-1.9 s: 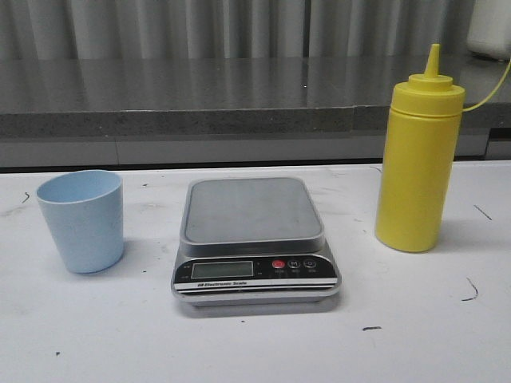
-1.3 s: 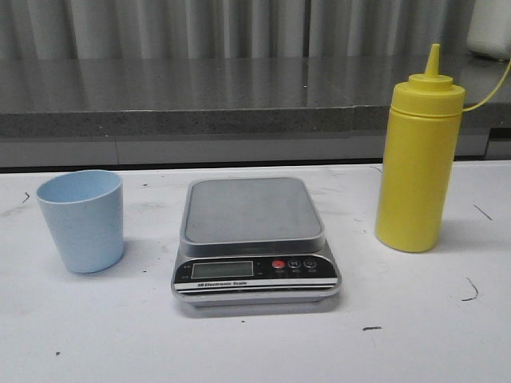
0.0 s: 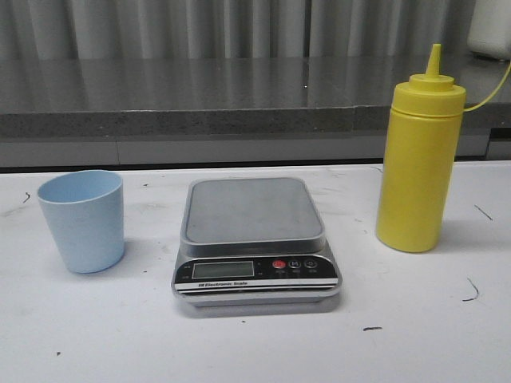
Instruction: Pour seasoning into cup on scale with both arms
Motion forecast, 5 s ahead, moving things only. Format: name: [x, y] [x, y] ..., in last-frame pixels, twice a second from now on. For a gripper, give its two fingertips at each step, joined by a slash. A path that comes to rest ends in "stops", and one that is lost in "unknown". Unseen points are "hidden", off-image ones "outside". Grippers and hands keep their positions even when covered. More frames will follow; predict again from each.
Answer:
light blue cup: [83, 221] [83, 221] [83, 221] [83, 221] [83, 221] [81, 222] [84, 203] [138, 151] [226, 140] [233, 156] [240, 169]
robot's left gripper: outside outside outside outside [61, 118]/[113, 128] [86, 214]/[134, 229] [111, 226]/[114, 227] [161, 126]/[163, 127] [279, 154]/[280, 155] [270, 169]/[274, 171] [262, 125]/[297, 136]

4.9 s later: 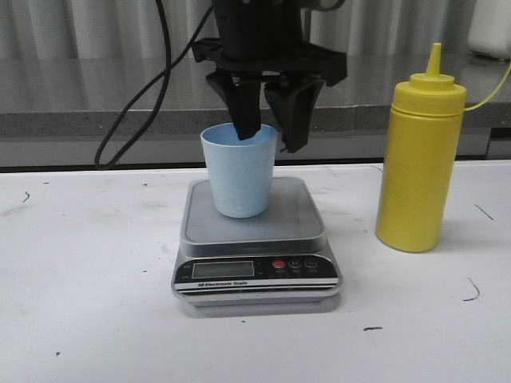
robot's left gripper: [261, 135]/[296, 146] [245, 64]/[250, 65] [20, 66]/[20, 66] outside outside stops
robot's right gripper: outside outside outside outside outside outside [443, 202]/outside [413, 229]/[477, 229] [386, 189]/[446, 191] [368, 181]/[425, 184] [374, 181]/[421, 173]

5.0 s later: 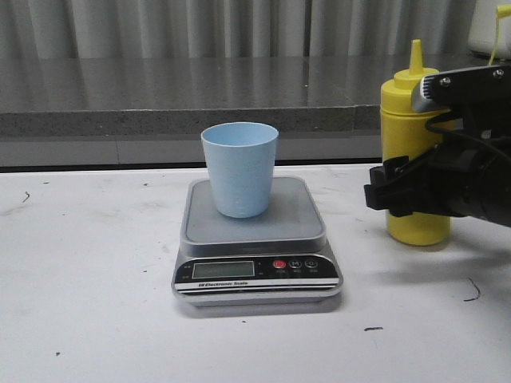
yellow squeeze bottle: [417, 155] [365, 50] [342, 52] [338, 57] [405, 71] [384, 97] [423, 135] [422, 151] [424, 160] stops
robot's right gripper: [374, 181]/[421, 173] [350, 89]/[378, 47] [324, 74]/[322, 26] [318, 69]/[329, 21] [367, 92]/[412, 89] [348, 116]/[392, 118] [382, 152]/[431, 152] [377, 171]/[424, 170] [376, 165]/[431, 164] [413, 268]/[468, 256] [488, 242]/[488, 242]

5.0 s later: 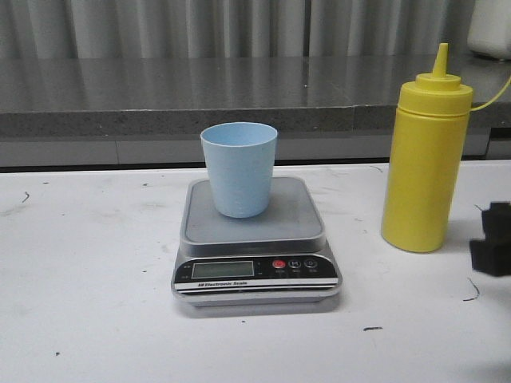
robot's right gripper: [491, 233]/[491, 233] outside outside stops

